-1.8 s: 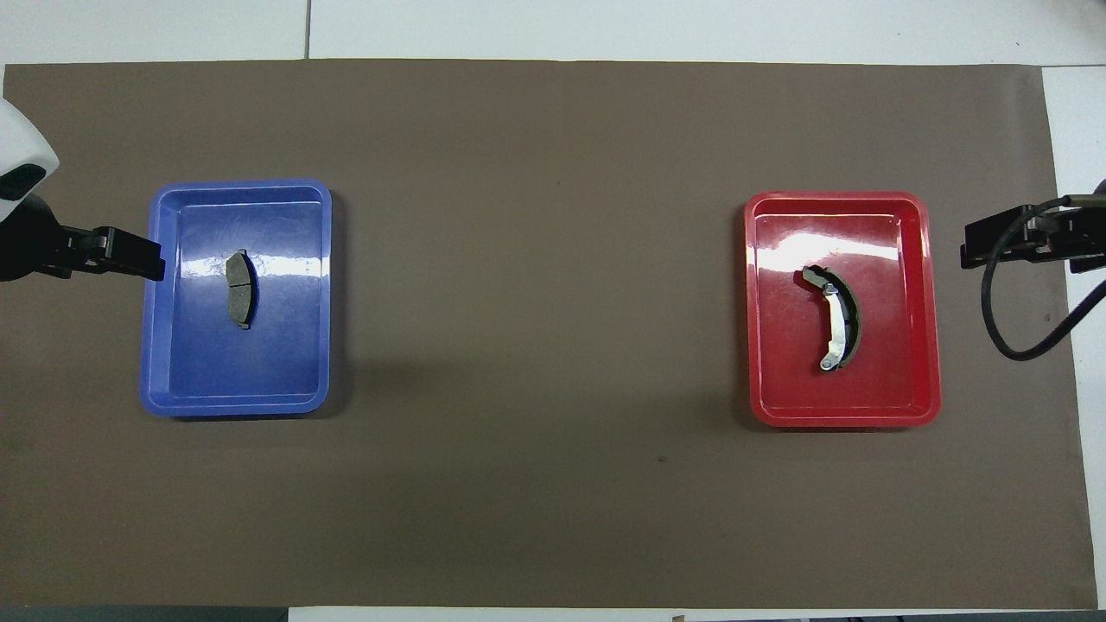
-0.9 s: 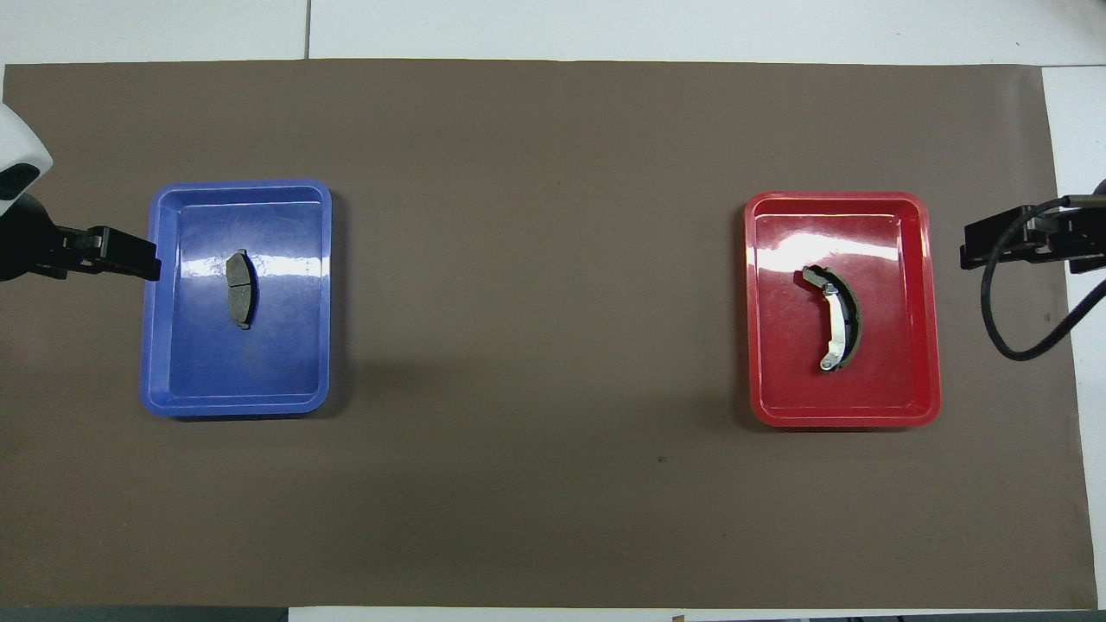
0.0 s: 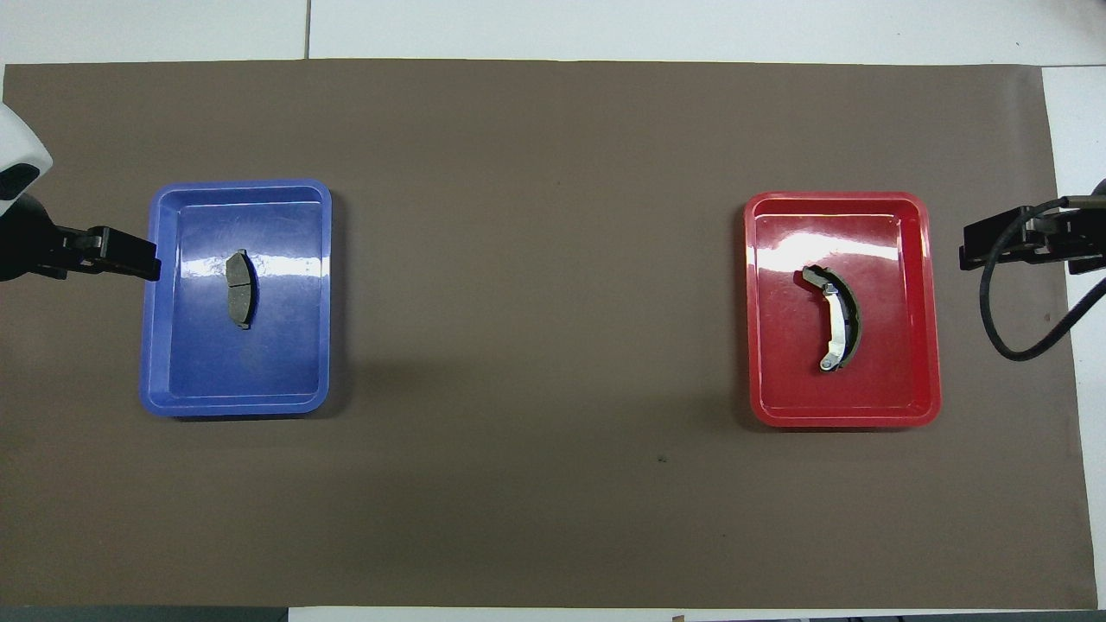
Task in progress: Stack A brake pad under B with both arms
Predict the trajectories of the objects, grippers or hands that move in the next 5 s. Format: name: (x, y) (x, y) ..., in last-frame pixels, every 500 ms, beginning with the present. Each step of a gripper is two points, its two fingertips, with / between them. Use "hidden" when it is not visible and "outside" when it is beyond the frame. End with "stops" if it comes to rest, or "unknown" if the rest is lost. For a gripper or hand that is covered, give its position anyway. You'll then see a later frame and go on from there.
small flat grey brake pad: (240, 289) (240, 289) (240, 289) (240, 289) (240, 289) (240, 289) (234, 284) (254, 259) (410, 293) (512, 317) (525, 321)
curved brake shoe with silver rib: (836, 316) (836, 316) (836, 316) (836, 316) (836, 316) (836, 316) (836, 316) (837, 316) (846, 301) (851, 286) (824, 279)
robot's left gripper: (144, 266)/(55, 266) (145, 267)/(56, 267) (152, 266)/(66, 267) (214, 256)/(144, 256) (260, 262)/(200, 259) (257, 280)/(203, 277) (246, 284)/(220, 281) (256, 252)/(231, 249) (446, 283)/(420, 282) (527, 309)/(503, 311) (540, 310)/(507, 315)
robot's right gripper: (1076, 258)/(971, 255) (1075, 260)/(970, 257) (1075, 260)/(970, 257) (1069, 265)/(965, 261) (977, 275)/(893, 273) (889, 293)/(825, 296) (878, 310)/(818, 315) (866, 311)/(823, 314) (865, 296)/(837, 298) (876, 282)/(848, 284) (845, 274)/(815, 276)

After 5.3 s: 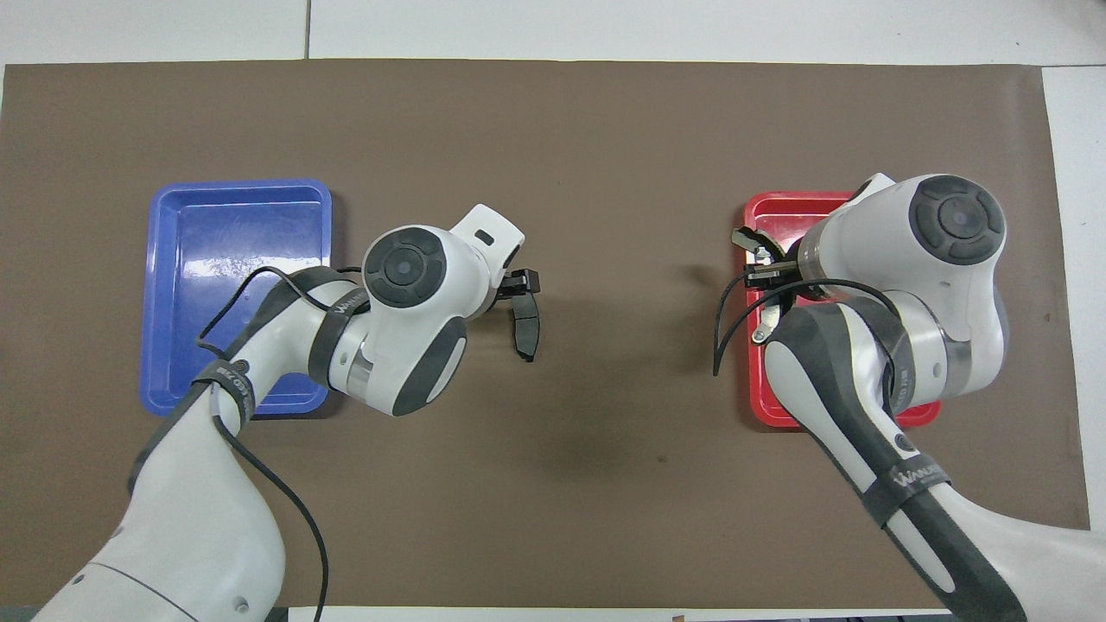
curved brake shoe with silver rib: (767, 283) (696, 294) hidden hidden hidden hidden hidden (525, 316) stops
robot's left gripper: (517, 281)/(458, 291) (320, 248)/(252, 248) (163, 257)/(90, 246) (105, 270)/(23, 256) (105, 278)/(22, 264) stops
robot's right gripper: (790, 279)/(760, 281) (653, 301)/(623, 302) (558, 307)/(529, 307) (557, 304)/(530, 306) (553, 306)/(525, 308) (554, 308)/(527, 311) (554, 309)/(521, 312) (579, 297)/(517, 300) (751, 215)/(675, 205) (937, 208)/(851, 200) (1059, 273)/(953, 263)

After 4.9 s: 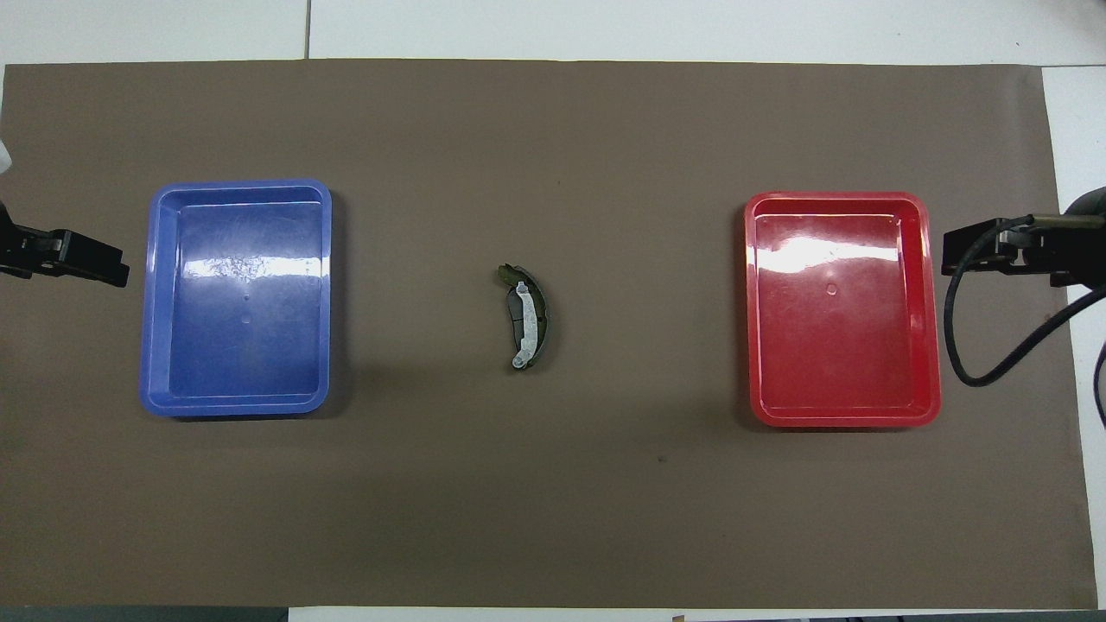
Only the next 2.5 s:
robot's right gripper: (1055, 266)/(950, 256) (1064, 271)/(956, 266) (1061, 270)/(953, 266) (1049, 271)/(943, 267) (1049, 272)/(944, 268) (1050, 284)/(945, 280)

